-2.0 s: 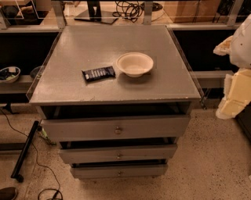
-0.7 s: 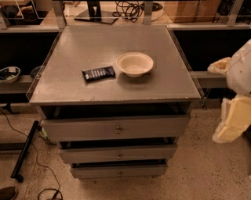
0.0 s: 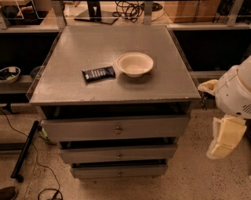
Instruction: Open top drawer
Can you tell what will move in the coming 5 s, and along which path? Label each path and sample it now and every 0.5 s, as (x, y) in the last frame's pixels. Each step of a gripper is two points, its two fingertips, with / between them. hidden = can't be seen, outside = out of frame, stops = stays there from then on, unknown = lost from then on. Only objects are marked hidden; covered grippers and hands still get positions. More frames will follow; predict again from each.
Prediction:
white robot gripper with cream fingers: (199, 88)/(209, 156) (189, 97)/(199, 164) (180, 104)/(190, 168) (174, 110)/(183, 168) (172, 114)/(181, 168) (167, 119)/(174, 170) (163, 120)/(170, 168) (164, 118)/(168, 165) (165, 112)/(166, 155) (162, 111)/(163, 153) (155, 111)/(156, 149)

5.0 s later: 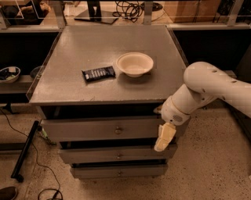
grey top drawer: (116, 123) (116, 123) (116, 125) (116, 128) (116, 129) (116, 132) (116, 137) (116, 137) (116, 138) stops
white robot gripper with cream fingers: (155, 111)/(156, 149) (155, 112)/(156, 150) (156, 116)/(159, 156) (158, 121)/(161, 160) (158, 123)/(158, 156) (157, 131)/(157, 148) (156, 141)/(157, 148) (156, 141)/(157, 147) (161, 142)/(163, 148) (167, 144)/(169, 148) (167, 143)/(170, 148)

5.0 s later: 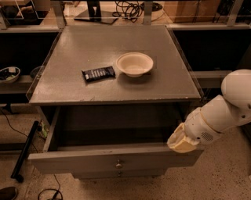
grey top drawer: (116, 140) (116, 140) (116, 140) (116, 140) (116, 140) (116, 140) (116, 140) (116, 140) (116, 140) (116, 143) (116, 146)
white robot gripper with cream fingers: (167, 143)/(170, 148) (169, 137)/(171, 154) (173, 121)/(176, 171) (174, 123)/(177, 173) (176, 129)/(179, 177) (176, 134)/(179, 179) (171, 136)/(176, 178) (168, 139)/(172, 176) (164, 142)/(168, 174) (164, 148)/(165, 165) (164, 152)/(166, 166)

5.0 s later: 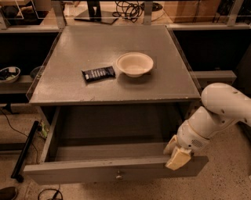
grey top drawer: (116, 146) (116, 146) (116, 146) (117, 148) (117, 151) stops
white robot gripper with cream fingers: (164, 152)/(166, 166) (165, 154)/(167, 165) (166, 155)/(169, 165) (168, 158)/(171, 165) (173, 164)/(175, 168) (173, 164)/(175, 168) (173, 163)/(175, 173) (176, 141)/(186, 196) (176, 144)/(187, 198) (177, 149)/(190, 198) (178, 153)/(193, 198)

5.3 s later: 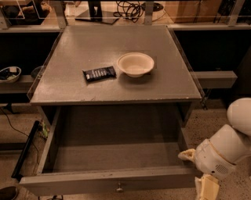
grey top drawer: (117, 151) (117, 151) (117, 152) (117, 154) (117, 156) stops
white robot gripper with cream fingers: (179, 156)/(196, 198) (179, 159)/(196, 198) (179, 162)/(196, 198) (182, 165)/(199, 198) (188, 169)/(210, 198) (195, 173)/(219, 198) (195, 174)/(220, 198) (179, 167)/(203, 198) (170, 165)/(193, 198) (165, 165)/(187, 198) (163, 168)/(184, 198)

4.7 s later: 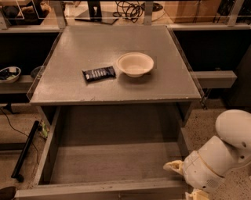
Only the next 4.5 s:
grey top drawer: (117, 157) (117, 157) (117, 157) (118, 160) (118, 162) (118, 162) (118, 163) (118, 164) stops
white robot gripper with cream fingers: (164, 167)/(185, 198) (162, 169)/(184, 198) (168, 173)/(190, 198) (174, 177)/(198, 198) (177, 180)/(203, 198) (177, 181)/(204, 198) (179, 182)/(206, 198) (182, 187)/(211, 198) (183, 188)/(212, 198) (184, 189)/(214, 198)

